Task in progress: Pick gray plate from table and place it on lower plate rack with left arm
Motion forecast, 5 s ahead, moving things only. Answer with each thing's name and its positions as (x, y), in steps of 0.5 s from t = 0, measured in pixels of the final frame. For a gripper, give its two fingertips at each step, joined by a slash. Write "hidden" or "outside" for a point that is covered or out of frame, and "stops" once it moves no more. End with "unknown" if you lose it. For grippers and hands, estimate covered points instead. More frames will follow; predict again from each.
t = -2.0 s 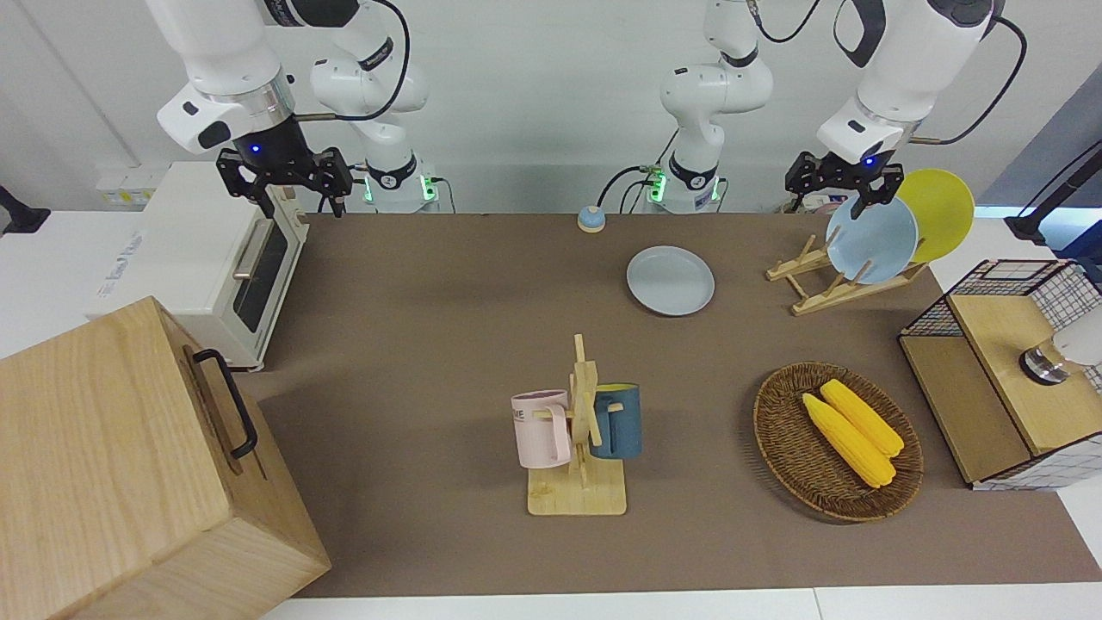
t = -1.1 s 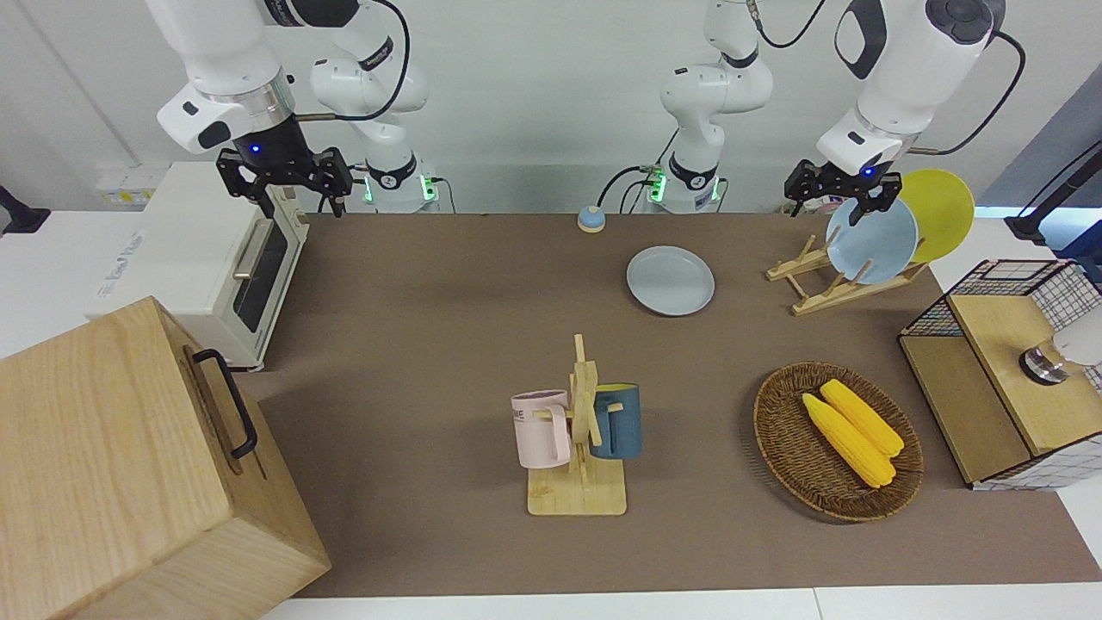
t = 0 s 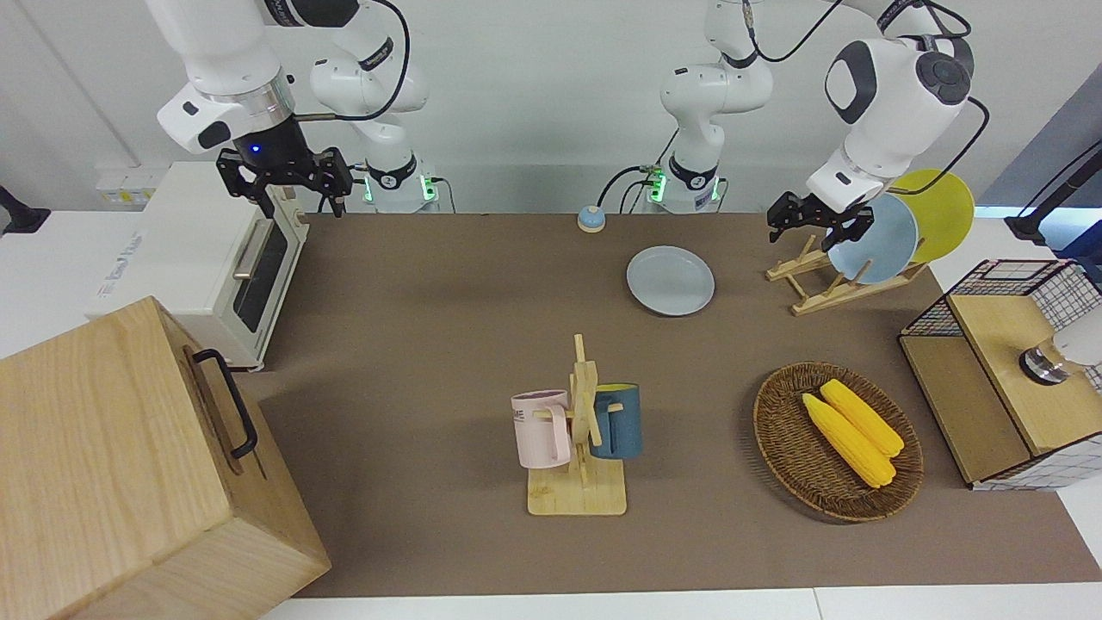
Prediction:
gray plate: (670, 281) (670, 281) (670, 281) (670, 281) (670, 281) (670, 281) (667, 282) (662, 284) (667, 278) (681, 260) (695, 243)
robot's left gripper: (774, 238)/(823, 246) (743, 250)/(788, 258) (715, 266)/(758, 273) (704, 273)/(745, 280) (685, 285)/(725, 291) (686, 291)/(712, 294) (697, 292)/(702, 293) (698, 292)/(702, 292) (704, 282)/(708, 282) (715, 271)/(717, 272) (736, 242)/(736, 242)

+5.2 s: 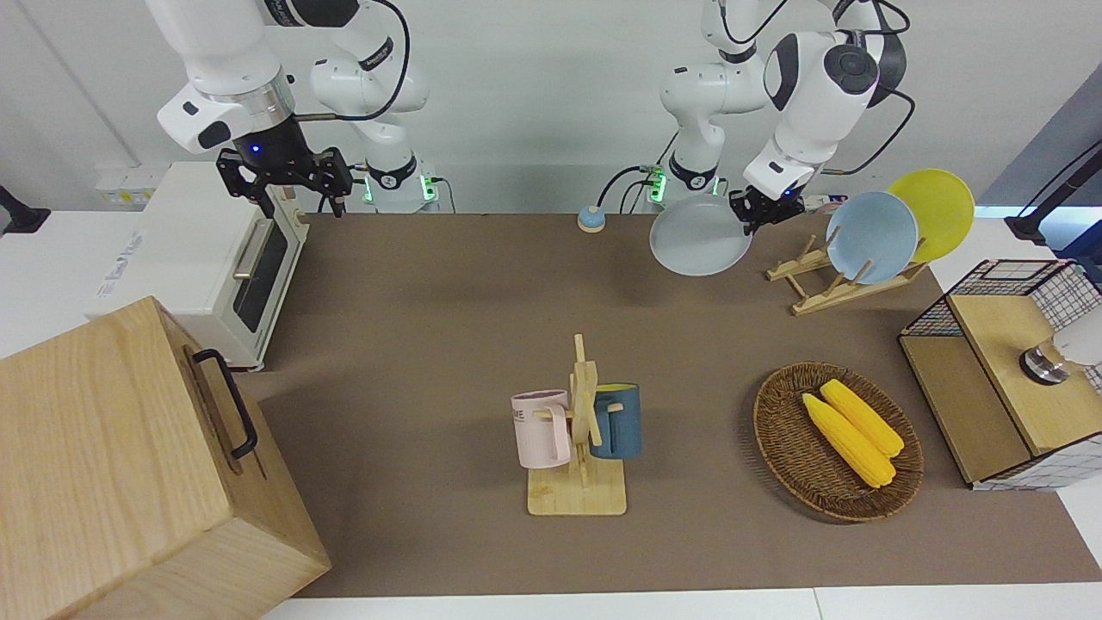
gray plate: (701, 236) (739, 223) (777, 210) (811, 199) (820, 206) (820, 218) (827, 235) (830, 244) (828, 257) (824, 259) (820, 262)
robot's left gripper: (746, 233)/(747, 233) (782, 207)/(783, 207) (827, 189)/(827, 189) (856, 165)/(856, 165) (862, 165)/(862, 164) (852, 182)/(853, 182) (857, 195)/(857, 195) (862, 209)/(862, 209) (857, 221)/(857, 221) (851, 228)/(851, 228) (842, 234)/(856, 222)

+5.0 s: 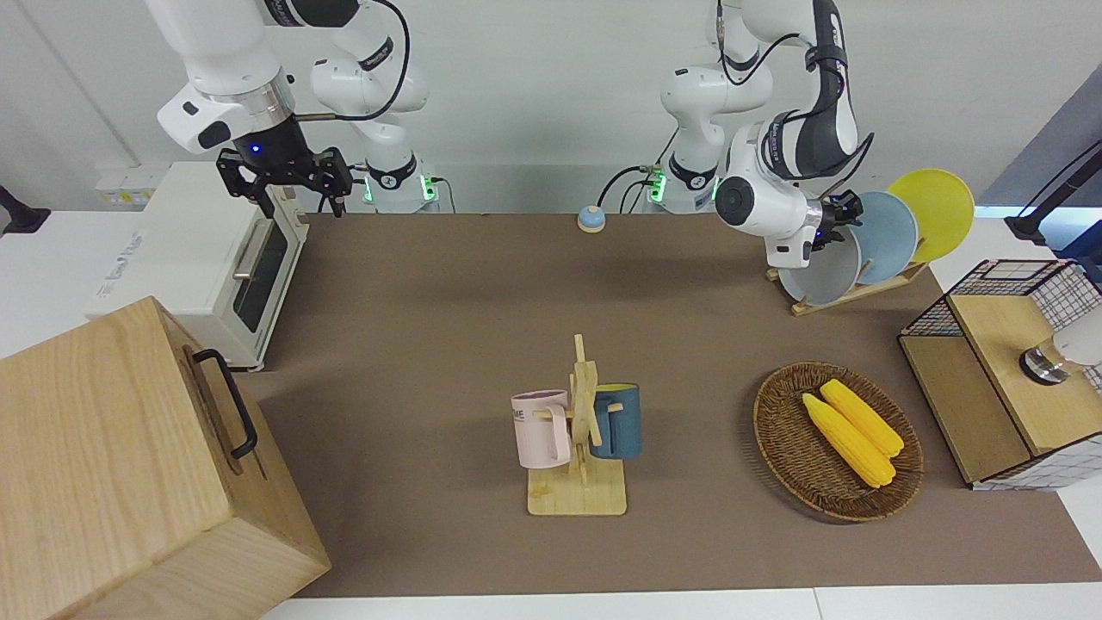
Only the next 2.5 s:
robot's left gripper: (842, 234)/(856, 222) (828, 244)/(864, 210) (808, 246)/(851, 213) (773, 240)/(823, 220) (739, 227)/(793, 225) (755, 217)/(810, 222)

